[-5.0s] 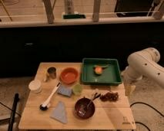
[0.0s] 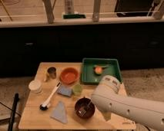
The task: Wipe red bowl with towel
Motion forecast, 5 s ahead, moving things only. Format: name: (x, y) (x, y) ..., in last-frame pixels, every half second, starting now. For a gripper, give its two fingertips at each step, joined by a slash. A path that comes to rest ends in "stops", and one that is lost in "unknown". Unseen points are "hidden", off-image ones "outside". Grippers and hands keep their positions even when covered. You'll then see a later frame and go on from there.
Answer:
robot's right gripper: (106, 119)/(94, 99) (102, 121)/(89, 101) (97, 123)/(85, 103) (94, 125)/(81, 105) (90, 126)/(77, 106) (85, 121)/(77, 111) (80, 116)/(79, 114) (78, 115)/(77, 114) (77, 114)/(76, 113) (77, 116)/(70, 109) (78, 119)/(64, 102)

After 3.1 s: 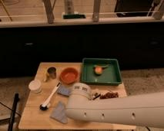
robot's right gripper: (80, 116)/(79, 114) (78, 115)/(77, 114) (77, 114)/(76, 113) (77, 117)/(69, 107) (77, 119)/(63, 102) (70, 119)/(58, 102) (67, 119)/(54, 103) (66, 121)/(54, 106) (66, 123)/(55, 107) (67, 124)/(57, 108) (65, 120)/(60, 112)

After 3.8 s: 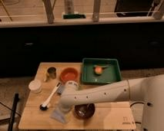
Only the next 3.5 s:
gray triangular towel: (60, 113) (59, 113) (60, 114) (61, 115) (63, 115) (62, 112) (63, 108) (65, 103)
robot's right gripper: (66, 122)/(55, 107) (66, 123)/(56, 108) (66, 122)/(59, 111) (63, 117)/(62, 115) (65, 116)/(64, 115) (65, 113)/(65, 112) (66, 108)/(65, 107) (69, 103)/(68, 102)

